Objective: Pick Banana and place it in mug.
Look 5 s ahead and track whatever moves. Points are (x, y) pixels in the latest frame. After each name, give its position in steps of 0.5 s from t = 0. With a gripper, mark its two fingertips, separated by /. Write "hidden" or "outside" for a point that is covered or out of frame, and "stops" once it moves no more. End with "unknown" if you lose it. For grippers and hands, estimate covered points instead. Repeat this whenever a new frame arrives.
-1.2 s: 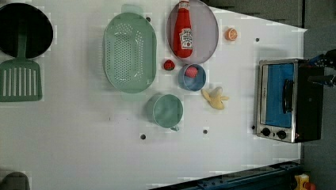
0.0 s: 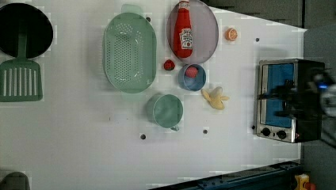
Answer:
peeled toy banana: (215, 98) (215, 99) (214, 99) (214, 100) (218, 100) (221, 101) (228, 100) (244, 96) (259, 91) (205, 102) (172, 110)
robot gripper: (258, 97)/(274, 113) (240, 97)/(255, 111) (221, 98)/(235, 109) (205, 98)/(219, 107) (209, 100)/(221, 107) (212, 101)/(224, 107) (219, 101)/(230, 106) (233, 97)/(245, 104) (248, 93)/(261, 101) (196, 103)/(209, 111) (165, 109)/(177, 118)

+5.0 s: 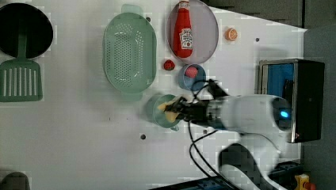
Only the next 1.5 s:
robot gripper: (165, 109)/(176, 117) (164, 111)/(182, 124) (187, 97)/(204, 114) (257, 85)/(277, 108)

